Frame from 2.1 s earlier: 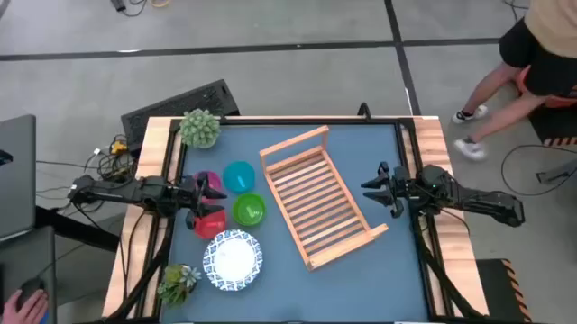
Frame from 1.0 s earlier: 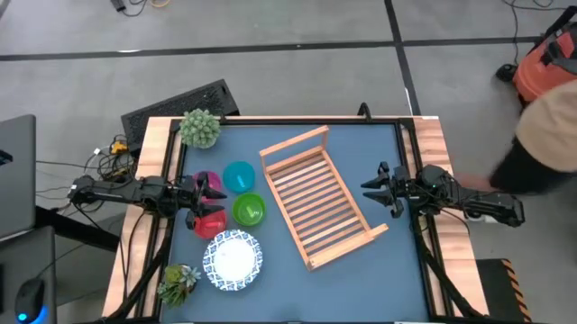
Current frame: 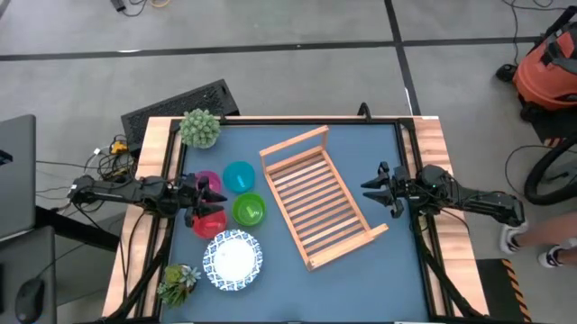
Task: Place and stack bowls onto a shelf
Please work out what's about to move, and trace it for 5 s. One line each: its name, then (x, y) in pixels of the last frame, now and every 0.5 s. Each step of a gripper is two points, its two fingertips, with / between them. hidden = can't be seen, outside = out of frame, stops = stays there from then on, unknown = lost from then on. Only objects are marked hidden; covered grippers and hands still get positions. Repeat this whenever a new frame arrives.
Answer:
robot's left gripper: (226, 200)/(224, 207) (217, 197)/(211, 204) (220, 167)/(228, 170) (235, 160)/(243, 165) (232, 160)/(237, 167) (234, 170)/(238, 177) (232, 169)/(237, 176) (232, 178)/(233, 179) (236, 169)/(237, 169) (231, 158)/(236, 165) (232, 165)/(234, 168)

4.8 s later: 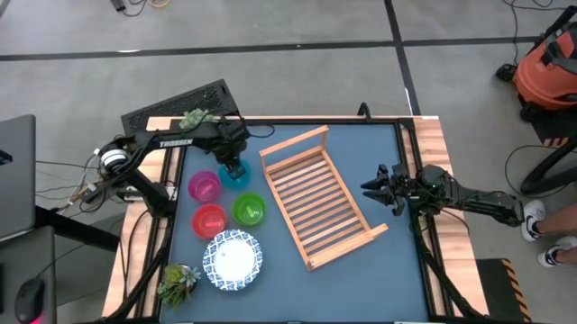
blue bowl: (234, 174) (239, 171) (245, 164) (263, 156) (275, 192) (281, 187) (285, 183) (288, 180) (292, 179) stops
robot's left gripper: (230, 161)/(235, 168) (233, 167)/(233, 167) (231, 150)/(231, 150) (260, 142)/(260, 142) (280, 173)/(280, 173) (293, 171)/(293, 171) (298, 175)/(298, 175) (301, 176)/(301, 176) (305, 174)/(304, 175) (312, 175)/(304, 178) (295, 164)/(290, 179)

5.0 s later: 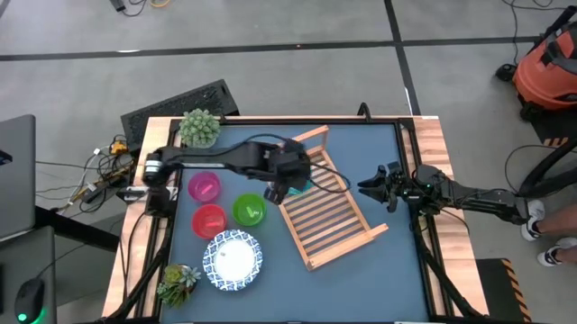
green bowl: (249, 209) (249, 209) (249, 209) (249, 209) (248, 210) (255, 207) (274, 185) (291, 171) (296, 174) stops
robot's left gripper: (295, 164)/(290, 179) (244, 171)/(258, 176) (227, 183)/(240, 188) (234, 193)/(244, 201) (238, 201)/(243, 205) (245, 201)/(245, 201) (262, 190)/(262, 190) (282, 176)/(282, 176) (288, 183)/(288, 183) stops

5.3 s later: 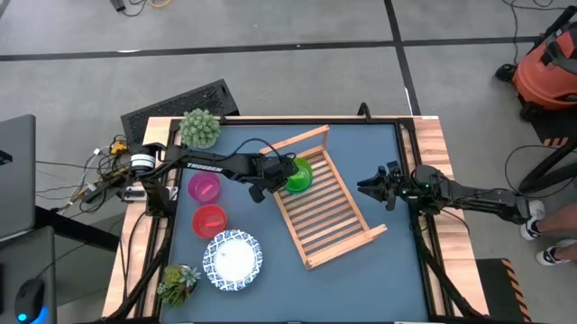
red bowl: (209, 221) (209, 221) (209, 221) (209, 221) (209, 221) (209, 221) (208, 223) (206, 226) (210, 226) (227, 214) (254, 192)
robot's left gripper: (286, 183)/(286, 183) (284, 185)/(290, 181) (283, 191)/(292, 189) (215, 190)/(226, 187) (204, 200)/(213, 206) (196, 208)/(204, 216) (192, 211)/(198, 219) (194, 216)/(199, 221) (198, 218)/(198, 218) (211, 208)/(211, 208) (250, 183)/(250, 183)

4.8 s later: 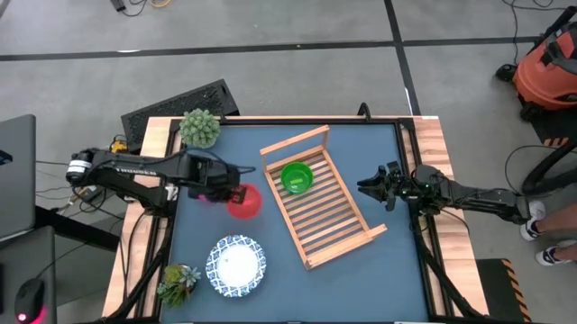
red bowl: (243, 201) (270, 180) (292, 170) (292, 172) (291, 170) (291, 170) (294, 171) (300, 174) (297, 175) stops
robot's left gripper: (232, 198)/(232, 198) (263, 172)/(263, 172) (287, 180)/(287, 180) (283, 184)/(283, 184) (282, 180)/(282, 180) (282, 180)/(282, 180) (284, 181)/(284, 181) (290, 183)/(290, 183) (286, 182)/(286, 182) (284, 181)/(287, 178) (283, 180)/(291, 177)

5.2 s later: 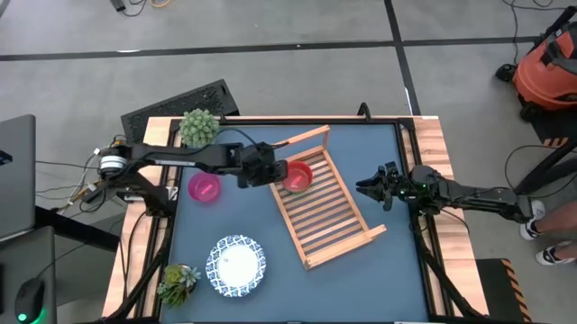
purple bowl: (205, 186) (205, 186) (204, 186) (200, 191) (200, 198) (230, 184) (261, 175) (284, 174) (302, 173) stops
robot's left gripper: (274, 180)/(283, 178) (215, 183)/(226, 185) (217, 193)/(227, 196) (213, 200)/(222, 202) (216, 206)/(216, 206) (247, 195)/(247, 195) (279, 186)/(279, 186) (290, 187)/(290, 187) (292, 186)/(292, 186) (291, 179)/(291, 179) (289, 185)/(289, 185)

